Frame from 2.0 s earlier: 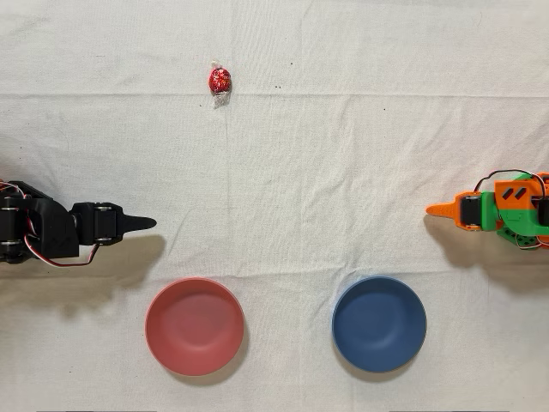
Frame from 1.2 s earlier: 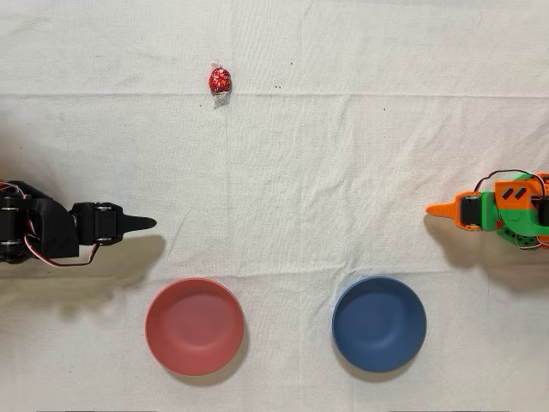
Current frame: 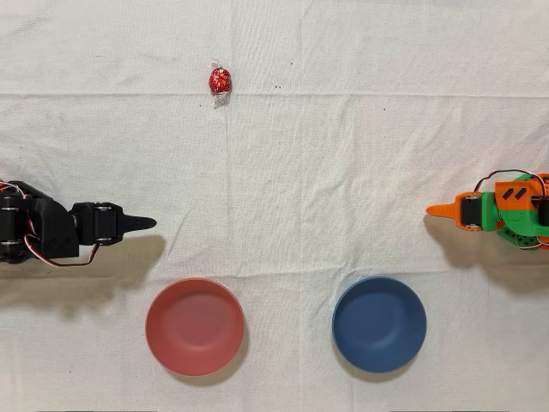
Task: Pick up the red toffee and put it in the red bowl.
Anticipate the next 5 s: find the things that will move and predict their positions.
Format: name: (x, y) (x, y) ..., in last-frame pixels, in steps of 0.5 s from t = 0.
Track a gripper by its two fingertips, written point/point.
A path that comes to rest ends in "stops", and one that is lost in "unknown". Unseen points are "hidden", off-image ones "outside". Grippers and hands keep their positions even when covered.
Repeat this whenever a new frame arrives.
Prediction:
gripper: (152, 222)/(152, 222) (152, 222)/(152, 222) (152, 214)/(152, 214) (142, 185)/(142, 185) (136, 119)/(136, 119) (149, 79)/(149, 79) (172, 69)/(172, 69) (189, 59)/(189, 59) (213, 73)/(213, 73) (204, 91)/(228, 61) (207, 86)/(231, 54)

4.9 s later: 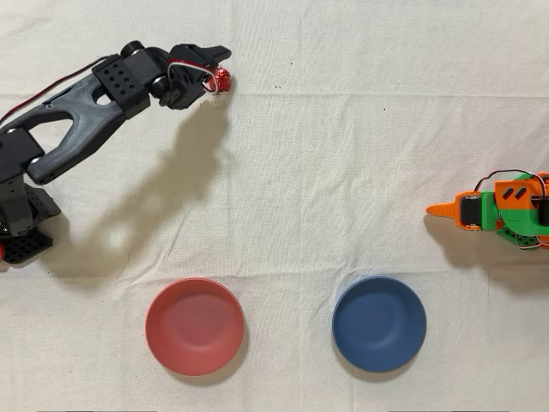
red wrapped toffee: (220, 82) (221, 82) (222, 82) (223, 83) (224, 84) (221, 88) (217, 88) (214, 112) (204, 190) (195, 260) (191, 306)
gripper: (206, 87)/(230, 55) (210, 85)/(234, 54) (217, 88)/(240, 56) (224, 92)/(247, 62) (223, 95)/(244, 67) (220, 93)/(227, 84) (216, 94)/(220, 89) (219, 112)/(224, 107) (216, 189)/(222, 185) (197, 281)/(203, 279) (190, 332)/(197, 331)

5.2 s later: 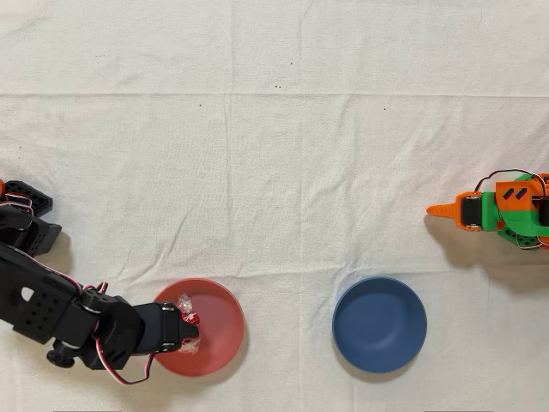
red wrapped toffee: (189, 324) (199, 330) (209, 336) (214, 340) stops
gripper: (189, 335)/(195, 335) (181, 350)/(205, 351) (179, 355)/(186, 357) (177, 313)/(177, 313) (176, 243)/(176, 243) (175, 230)/(175, 230) (171, 226)/(171, 226) (153, 224)/(153, 224) stops

